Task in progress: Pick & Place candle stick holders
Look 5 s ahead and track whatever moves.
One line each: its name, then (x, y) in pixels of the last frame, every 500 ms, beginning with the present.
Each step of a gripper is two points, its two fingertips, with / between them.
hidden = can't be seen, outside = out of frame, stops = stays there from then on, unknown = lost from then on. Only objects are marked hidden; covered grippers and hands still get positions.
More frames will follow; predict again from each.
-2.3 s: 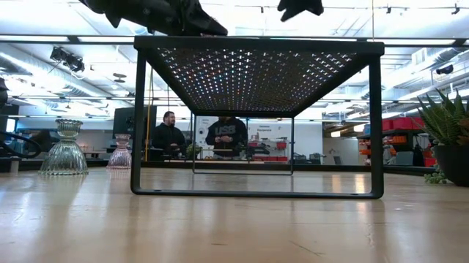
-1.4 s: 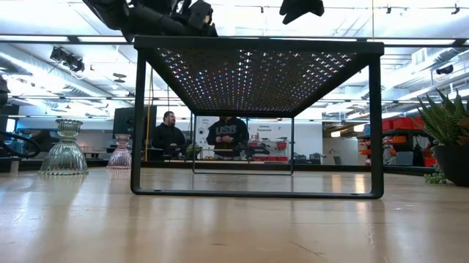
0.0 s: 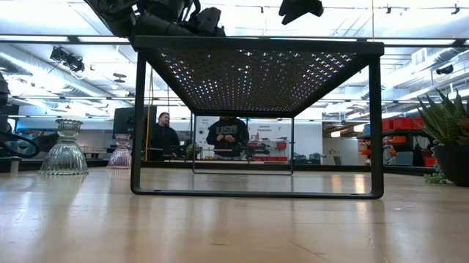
pink glass candlestick holder: (122, 152) (122, 152) (122, 152) (122, 152) (122, 152) (122, 152) (124, 152) (127, 152) (128, 152) (128, 152) (143, 129)
robot's left gripper: (242, 73)/(248, 61) (242, 66)/(248, 52) (224, 42)/(230, 30) (128, 81)/(145, 78) (107, 108)/(125, 107) (111, 127)/(128, 126) (117, 136)/(134, 136) (121, 138)/(138, 139) (122, 137)/(138, 138) (125, 137)/(136, 138) (134, 132)/(144, 132)
robot's right gripper: (279, 18)/(283, 25) (279, 18)/(283, 25) (279, 18)/(283, 25) (276, 16)/(280, 22) (271, 11)/(275, 18) stops

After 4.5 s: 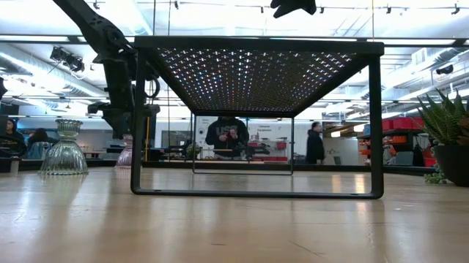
pink glass candlestick holder: (128, 152) (143, 129) (160, 100) (181, 62) (202, 23) (214, 5) (217, 2) (217, 3) (220, 7) hidden hidden
robot's left gripper: (125, 137)/(136, 138) (134, 132)/(144, 132) (157, 79)/(165, 76) (179, 29)/(184, 21) outside outside outside outside outside outside outside
robot's right gripper: (270, 10)/(274, 17) (271, 10)/(274, 18) (267, 7)/(271, 15) (240, 2)/(243, 13) outside/(221, 1) outside/(207, 7) outside/(199, 6) outside outside outside outside

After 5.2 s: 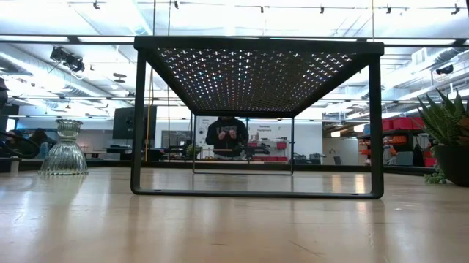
pink glass candlestick holder: hidden (251, 0) (244, 4) (234, 16) (227, 25) (224, 29) (223, 34) (223, 37) (222, 39) stops
robot's right gripper: outside outside outside (208, 8)/(213, 22) (206, 8)/(211, 22) (201, 13)/(206, 26) (200, 19)/(206, 31) (202, 24)/(208, 35) (202, 22)/(209, 35) (201, 18)/(210, 35) (200, 4)/(209, 23)

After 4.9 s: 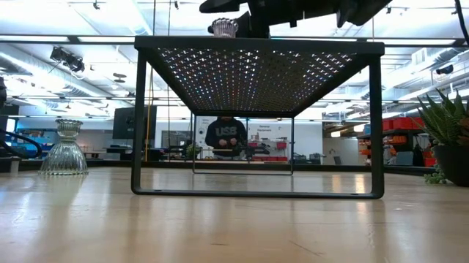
pale green glass candlestick holder: (66, 148) (66, 148) (66, 148) (66, 148) (66, 148) (66, 148) (66, 148) (70, 148) (73, 148) (76, 148) (78, 148)
robot's left gripper: outside outside (127, 1)/outside (60, 73)/(73, 72) (59, 99)/(72, 98) (59, 100)/(74, 99) (46, 119)/(67, 121) (52, 133)/(72, 134) (60, 138)/(77, 139) (72, 139)/(86, 137) (73, 138)/(83, 137)
robot's right gripper: (200, 10)/(209, 29) outside outside outside outside outside outside stops

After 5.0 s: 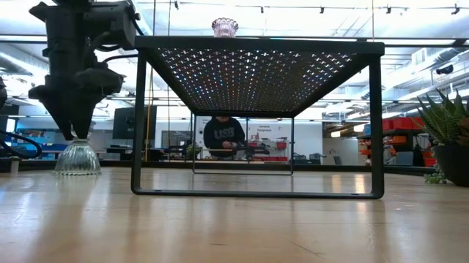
pale green glass candlestick holder: (78, 148) (100, 81) (129, 43) (159, 12) (196, 5) (209, 17) (202, 21) (205, 22) (211, 22) stops
robot's left gripper: (73, 138)/(83, 137) (84, 87)/(91, 78) outside outside outside outside (200, 6)/outside (204, 12)/outside (204, 16)/outside (203, 14)/outside outside

